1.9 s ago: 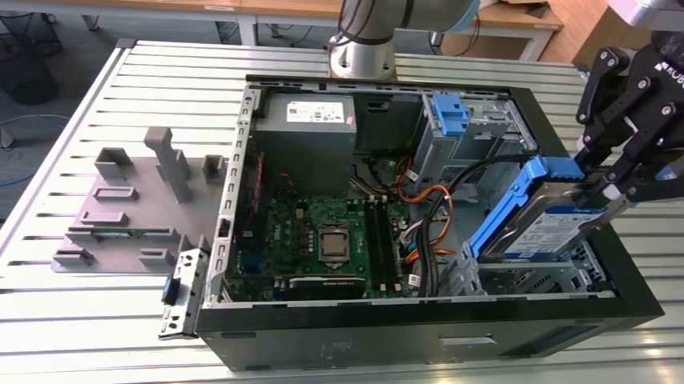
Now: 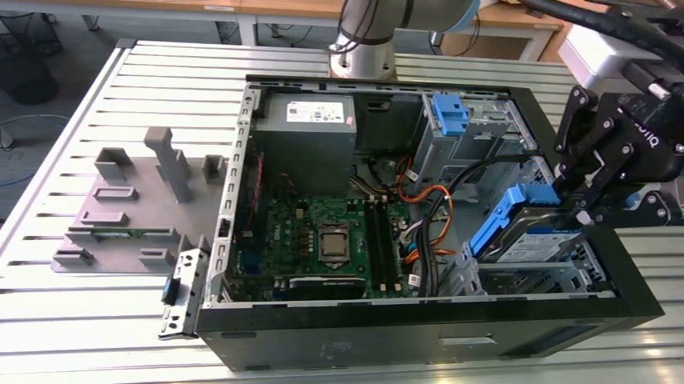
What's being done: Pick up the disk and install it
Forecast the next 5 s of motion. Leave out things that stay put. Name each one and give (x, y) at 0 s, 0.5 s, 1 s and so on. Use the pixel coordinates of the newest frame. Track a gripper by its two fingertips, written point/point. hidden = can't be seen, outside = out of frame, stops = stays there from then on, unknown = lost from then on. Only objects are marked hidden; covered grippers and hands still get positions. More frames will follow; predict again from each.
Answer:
hard disk in blue caddy: (529, 233) (525, 237) (522, 242) (518, 246) (515, 251) (511, 255) (508, 259) (506, 264) (503, 268) stops
gripper: (554, 200)/(565, 222) (549, 205)/(559, 228) (544, 211)/(554, 233) (540, 216)/(549, 238) (536, 221)/(545, 243) (531, 226)/(540, 248) (528, 230)/(537, 252) stops

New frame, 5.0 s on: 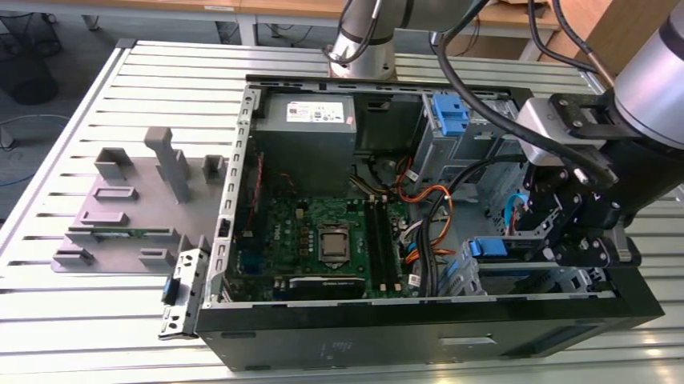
gripper: (526, 228)/(537, 256) (525, 228)/(537, 256) (526, 227)/(537, 255) (527, 227)/(538, 255) (528, 226)/(539, 254) (530, 223)/(541, 252) (530, 223)/(542, 251) (531, 222)/(542, 251) (532, 221)/(544, 249) stops

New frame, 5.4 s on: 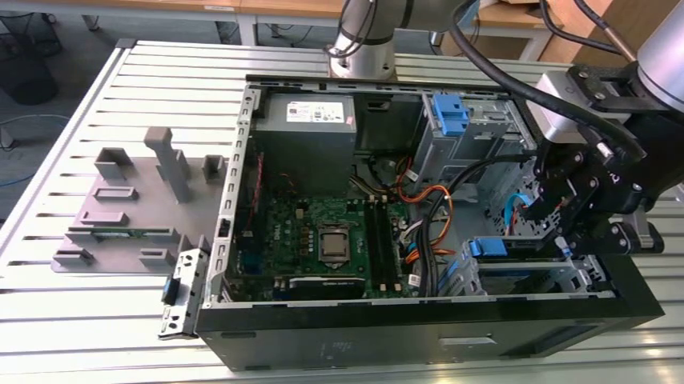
gripper: (535, 217)/(547, 246) (535, 217)/(548, 246) (537, 215)/(550, 244) (538, 213)/(550, 242) (536, 209)/(548, 237) (534, 204)/(546, 232) (541, 202)/(553, 230) (544, 201)/(556, 228) (544, 200)/(556, 228) (541, 200)/(553, 227) (536, 200)/(548, 226)

